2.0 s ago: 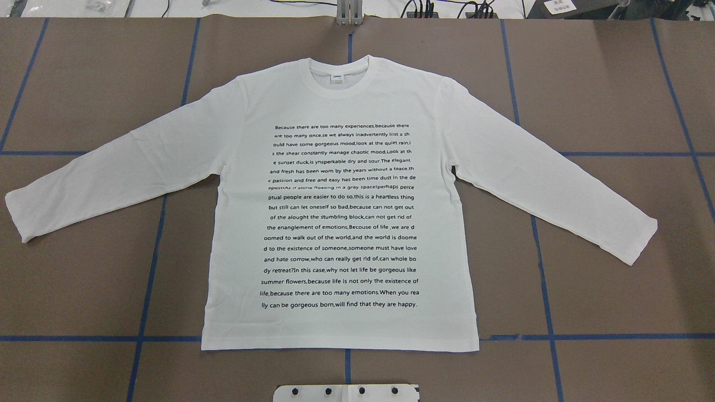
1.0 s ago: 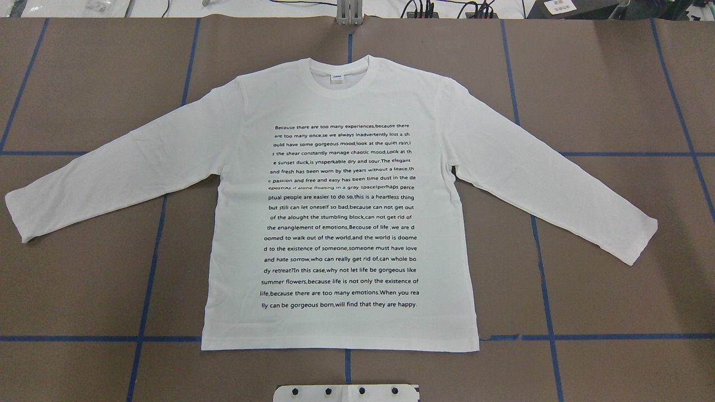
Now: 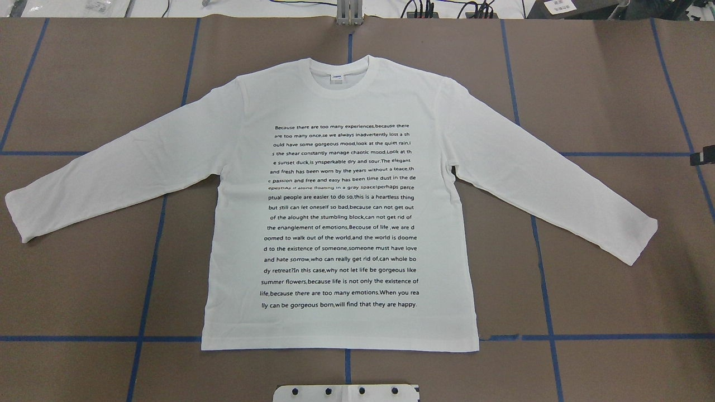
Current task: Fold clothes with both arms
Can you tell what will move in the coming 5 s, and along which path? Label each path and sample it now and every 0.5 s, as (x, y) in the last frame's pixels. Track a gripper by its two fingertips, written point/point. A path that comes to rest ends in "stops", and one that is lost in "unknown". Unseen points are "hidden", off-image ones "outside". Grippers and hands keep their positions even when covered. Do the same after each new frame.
white long-sleeved shirt with black text: (332, 200) (332, 200) (332, 200) (332, 200) (332, 200) (332, 200) (332, 200) (333, 199) (329, 196) (316, 196) (309, 198)
robot's right gripper: (691, 161)/outside (641, 194)/(672, 195) (633, 210)/(662, 210) (636, 220)/(662, 220) (637, 225)/(661, 224) (640, 227)/(659, 227) (644, 222)/(646, 222) (648, 199)/(649, 199) (600, 136)/(601, 136) (500, 94)/(501, 94) (397, 57)/(398, 57)

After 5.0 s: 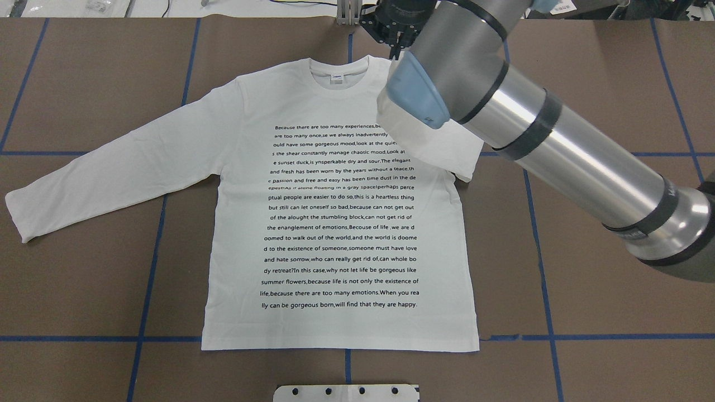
robot's left gripper: outside outside outside outside outside outside outside outside outside/(12, 196) (7, 206)/(24, 239) (8, 221)/(23, 254)
robot's right gripper: (393, 56)/(394, 57) (298, 72)/(299, 72) (262, 105)/(263, 105) (239, 97)/(243, 98) (208, 80)/(251, 91) (296, 29)/(344, 42) (456, 20)/(502, 22) (601, 66)/(645, 57) (675, 103)/outside (682, 109)/outside (686, 112)/outside

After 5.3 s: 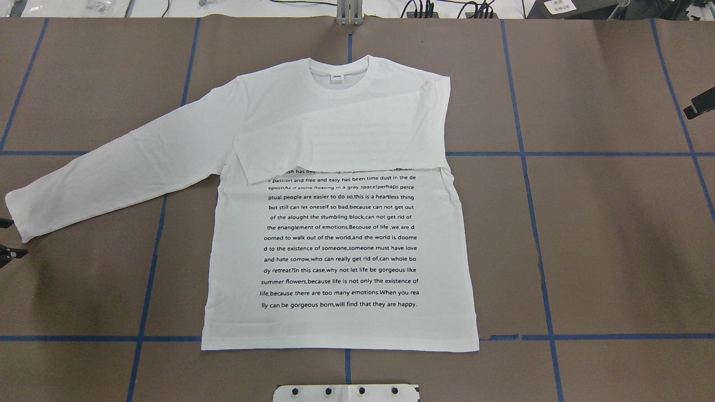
white long-sleeved shirt with black text: (305, 203) (305, 203) (305, 203) (305, 203) (306, 203) (314, 203) (322, 202) (329, 203) (337, 206) stops
robot's left gripper: (12, 224)/(25, 254) (21, 228)/(30, 249) (25, 228)/(34, 249) (30, 233)/(34, 243) (41, 220)/(42, 221) (63, 152)/(64, 153) (112, 79)/(113, 80) (217, 38)/(218, 38) (357, 81)/(358, 82) (400, 134)/(401, 134) (414, 167)/(415, 167)

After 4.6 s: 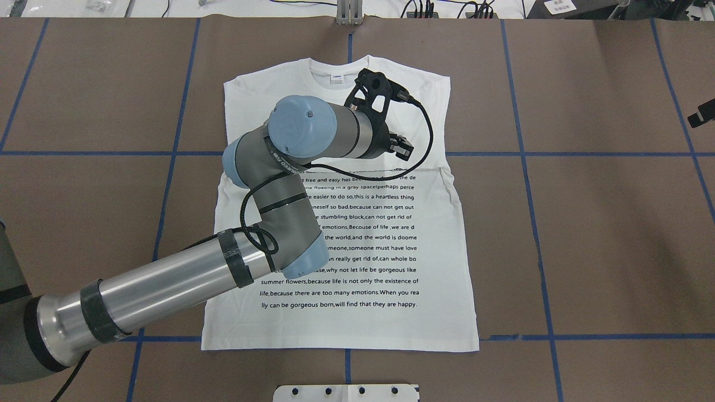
robot's left gripper: (403, 142)/(403, 142) (415, 169)/(416, 169) (399, 159)/(433, 174) (355, 130)/(389, 145) (287, 99)/(319, 121) (216, 62)/(249, 90) (203, 49)/(237, 79) (190, 50)/(224, 84) (180, 57)/(214, 91) (177, 61)/(211, 95) (177, 63)/(211, 96)
robot's right gripper: (692, 123)/outside (692, 122)/outside (691, 120)/outside (681, 111)/outside (621, 101)/(663, 96) (540, 102)/(583, 100) (458, 111)/(498, 111) (399, 117)/(433, 119) (377, 133)/(410, 133) (388, 146)/(419, 144) (392, 150)/(423, 147)

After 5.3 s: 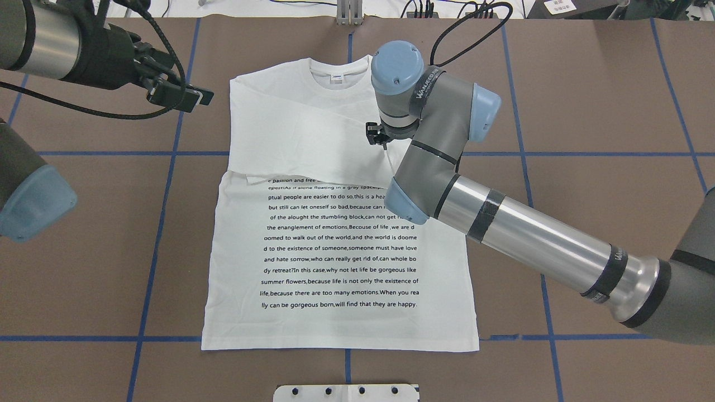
robot's left gripper: (176, 63)/(210, 97) (175, 64)/(209, 98) (175, 64)/(208, 97) (175, 64)/(208, 97) (174, 64)/(208, 98) (173, 65)/(207, 99) (171, 70)/(204, 104) (172, 71)/(205, 105) (173, 73)/(206, 106) (167, 80)/(201, 111) (131, 126)/(169, 150)
robot's right gripper: (386, 146)/(418, 144) (382, 144)/(404, 143) (382, 150)/(398, 150) (383, 155)/(399, 153) (389, 155)/(397, 154) (395, 150)/(396, 150) (420, 154)/(420, 153) (433, 157)/(433, 157) (422, 149)/(447, 145) (425, 151)/(466, 147) (458, 201)/(503, 204)

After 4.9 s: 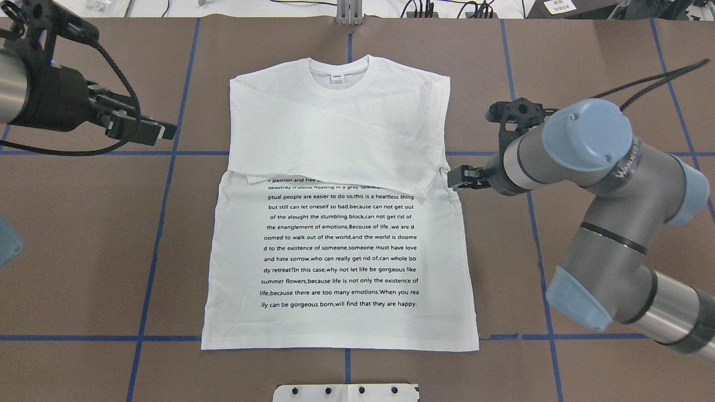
robot's left gripper: (138, 108)/(175, 134) (143, 195)/(183, 213) (186, 285)/(227, 293) (201, 311)/(238, 316) (202, 320)/(237, 326) (206, 328)/(238, 334) (207, 334)/(235, 339) (222, 337)/(225, 337) (230, 336)/(231, 336) (238, 334)/(239, 334) (240, 332)/(242, 332)
robot's right gripper: (454, 187)/(498, 188) (462, 246)/(508, 251) (468, 272)/(515, 276) (467, 274)/(514, 278) (467, 273)/(514, 277) (467, 273)/(514, 277) (467, 273)/(514, 277) (467, 273)/(515, 277) (475, 275)/(519, 279) (472, 296)/(511, 304) (464, 317)/(491, 322)

